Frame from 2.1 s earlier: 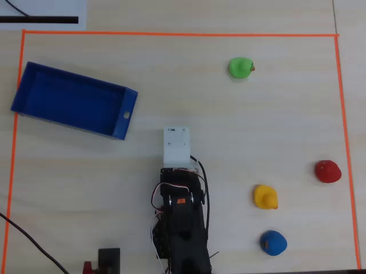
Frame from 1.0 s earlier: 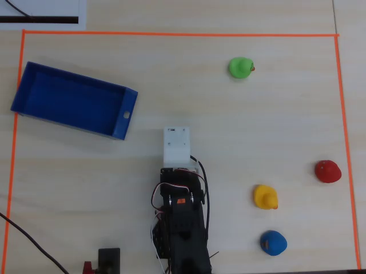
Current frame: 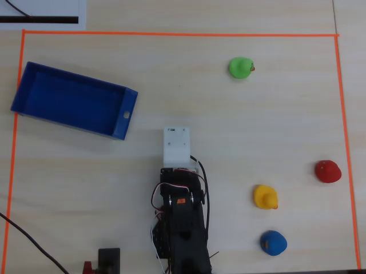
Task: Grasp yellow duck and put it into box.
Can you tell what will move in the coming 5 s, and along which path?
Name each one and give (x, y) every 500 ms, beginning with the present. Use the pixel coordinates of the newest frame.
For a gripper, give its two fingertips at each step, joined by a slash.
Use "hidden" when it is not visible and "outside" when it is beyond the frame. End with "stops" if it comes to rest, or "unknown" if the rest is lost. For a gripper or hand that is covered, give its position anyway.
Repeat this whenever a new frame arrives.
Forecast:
gripper: (177, 170)/(175, 170) (177, 170)/(175, 170) (177, 170)/(175, 170) (176, 168)/(176, 168) (197, 130)/(197, 130) (273, 93)/(273, 92) (287, 179)/(287, 179) (267, 187)/(259, 166) (282, 187)/(277, 156) (296, 201)/(296, 172) (277, 212)/(275, 183)

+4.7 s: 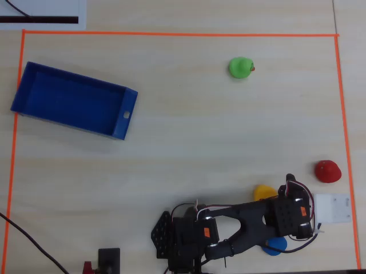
yellow rubber duck: (266, 197) (266, 197) (266, 197) (264, 202) (262, 188) (250, 150) (163, 149) (104, 146) (89, 116) (88, 110) (88, 103)
gripper: (290, 209)/(290, 180) (278, 211)/(276, 182) (275, 210)/(273, 184) (274, 212)/(273, 204) (274, 207)/(274, 204) (263, 154)/(262, 150) (177, 142)/(173, 140) (113, 137)/(109, 136) (89, 108)/(86, 108) (93, 95)/(89, 95) (98, 90)/(75, 86)

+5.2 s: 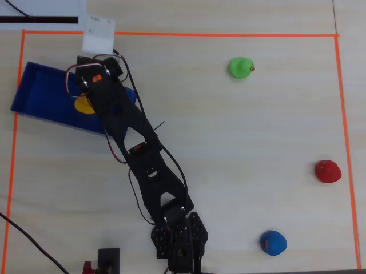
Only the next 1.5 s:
gripper: (96, 72)/(85, 70) (131, 69)/(131, 69) (175, 156)/(175, 156) (175, 169)/(175, 169)

